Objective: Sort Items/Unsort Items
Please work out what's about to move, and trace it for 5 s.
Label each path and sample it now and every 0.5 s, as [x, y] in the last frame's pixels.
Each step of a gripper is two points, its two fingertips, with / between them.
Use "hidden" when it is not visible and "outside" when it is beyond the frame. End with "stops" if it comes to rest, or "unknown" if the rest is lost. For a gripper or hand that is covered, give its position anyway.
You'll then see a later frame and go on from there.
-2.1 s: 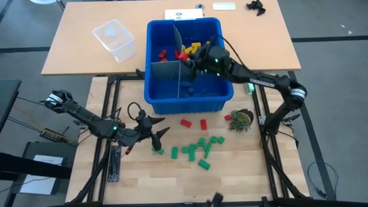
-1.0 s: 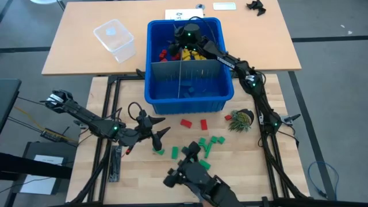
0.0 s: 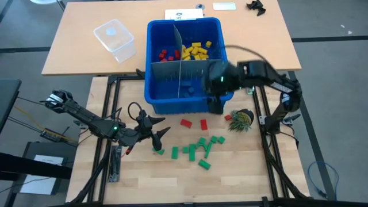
red rectangular block: [186, 123] [186, 123] [186, 123] [186, 123] [186, 123] [186, 122] [187, 120] [181, 98] [171, 67] [170, 48] hidden
robot's right gripper: [200, 101]/[200, 90] [201, 138]/[200, 127] [192, 139]/[194, 129] [186, 130]/[189, 121] [185, 128]/[188, 120] [186, 132]/[187, 127] [188, 132]/[189, 127] [183, 101]/[185, 95] [172, 73]/[174, 68] [168, 52]/[171, 48] [172, 49]/[180, 40]

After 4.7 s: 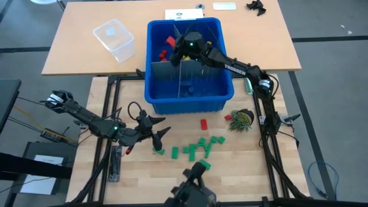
red rectangular block: [204, 124] [204, 124] [204, 124] hidden [204, 124] [204, 124] [204, 124] [203, 124] [203, 127] [200, 131] [195, 126]
robot's right gripper: [171, 47]/[175, 43] [176, 56]/[183, 44] [188, 93]/[191, 80] [195, 128]/[195, 116] [204, 142]/[205, 131] [204, 129]/[210, 122] [202, 123]/[208, 118] [200, 126]/[206, 122] [202, 127]/[205, 124] [199, 136]/[202, 133] [192, 135]/[193, 130]

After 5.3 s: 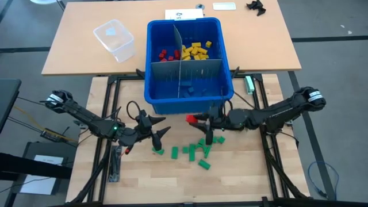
red rectangular block: [191, 119] [193, 86] [195, 53] hidden hidden hidden hidden hidden hidden hidden hidden
robot's right gripper: [190, 124]/[191, 118] [185, 88]/[187, 83] [192, 57]/[195, 53] [174, 43]/[177, 41] [168, 44]/[173, 39] [189, 59]/[194, 50] [225, 90]/[229, 82] [231, 118]/[233, 109] [229, 129]/[229, 120] [228, 123]/[228, 115] [229, 121]/[229, 115]

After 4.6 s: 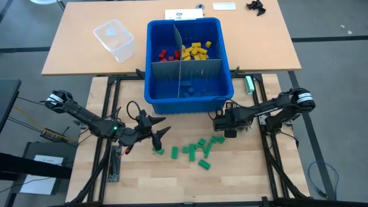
small red triangular block: hidden hidden hidden hidden [210, 126] [200, 117] [183, 81] [172, 43] [172, 42] [170, 51] [168, 51]
small plant in black pot: [241, 120] [241, 120] [241, 120] [238, 124] [216, 135] [204, 143] stops
green cylinder block: [204, 164] [204, 164] [204, 164] [204, 164] [203, 166] [194, 175] [184, 185] [174, 194] [164, 203] hidden hidden
green cube: [185, 150] [185, 150] [185, 150] [185, 150] [183, 150] [177, 154] stops
long green block: [192, 152] [192, 152] [192, 152] [192, 152] [189, 153] [183, 154] stops
green arch block: [201, 147] [201, 147] [201, 147] [200, 147] [197, 148] [189, 152] stops
thin green bar block: [208, 150] [208, 150] [208, 150] [208, 150] [206, 153] [197, 161] [197, 161] [197, 161] hidden [197, 161] [197, 161]
green cube: [202, 141] [202, 141] [202, 141] [202, 141] [198, 141] [186, 141] stops
green cube: [214, 139] [214, 139] [214, 139] [213, 139] [204, 138] [191, 139] stops
green cube: [221, 140] [221, 140] [221, 140] [219, 141] [210, 147] [202, 159] stops
robot's right gripper: [227, 122]/[228, 115] [229, 121]/[229, 114] [229, 118]/[229, 117] [226, 124]/[226, 124] [212, 128]/[212, 128] [203, 122]/[203, 122] [183, 86]/[183, 86] [174, 42]/[174, 42] [173, 39]/[176, 36] [183, 52]/[186, 44] [210, 105]/[211, 96]

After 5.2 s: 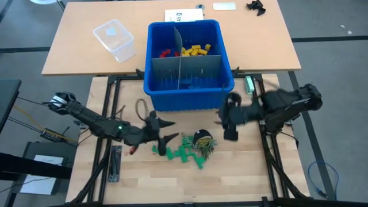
small plant in black pot: [204, 143] [204, 143] [204, 143] [205, 144] [205, 147] [205, 148] [205, 150] [205, 150] [205, 151] [208, 154] [208, 154]
green cube: [191, 139] [191, 139] hidden hidden hidden hidden [190, 147] hidden hidden hidden hidden
green cube: [202, 160] [202, 160] [202, 160] [203, 162] [204, 165] [205, 165] stops
robot's left gripper: [176, 123]/[179, 134] [187, 126]/[190, 136] [193, 130]/[195, 138] [195, 130]/[196, 138] [195, 129]/[196, 138] [192, 127]/[194, 135] [189, 128]/[190, 137] [192, 142]/[193, 151] [194, 144]/[196, 153] [196, 142]/[198, 150] [190, 141]/[192, 150]
robot's right gripper: [216, 122]/[216, 113] [214, 140]/[215, 129] [208, 138]/[208, 130] [204, 144]/[202, 134] [206, 141]/[205, 137] [205, 138]/[205, 137] [207, 137]/[207, 137] [208, 148]/[208, 148] [206, 148]/[206, 148] [204, 150]/[204, 150] [205, 145]/[205, 145]

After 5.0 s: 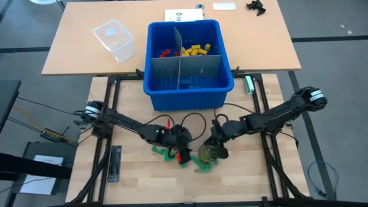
small plant in black pot: [208, 154] [207, 154] [218, 147] [228, 140] [239, 132] [241, 130] [244, 127] [247, 125] stops
thin green bar block: [198, 163] [197, 162] [198, 161] [199, 159] [200, 158] [200, 158] [200, 158] [200, 158] [199, 157] [199, 154] [199, 151]
green cube: [206, 167] [206, 167] [209, 166] [213, 165] [216, 164] hidden hidden hidden hidden [216, 164] [216, 164]
robot's left gripper: [190, 141]/[192, 150] [188, 144]/[191, 153] [183, 144]/[186, 153] [182, 147]/[185, 156] [183, 148]/[186, 157] [183, 148]/[186, 156] [185, 139]/[186, 150] [178, 135]/[180, 145] [178, 132]/[181, 142] [178, 131]/[181, 141] [176, 125]/[179, 135]
robot's right gripper: [205, 145]/[205, 145] [205, 153]/[205, 153] [206, 155]/[206, 155] [222, 144]/[222, 144] [240, 132]/[240, 132] [249, 124]/[249, 124] [225, 127]/[226, 127] [200, 159]/[200, 156] [204, 162]/[202, 155] [202, 155]/[202, 153] [203, 147]/[203, 145]

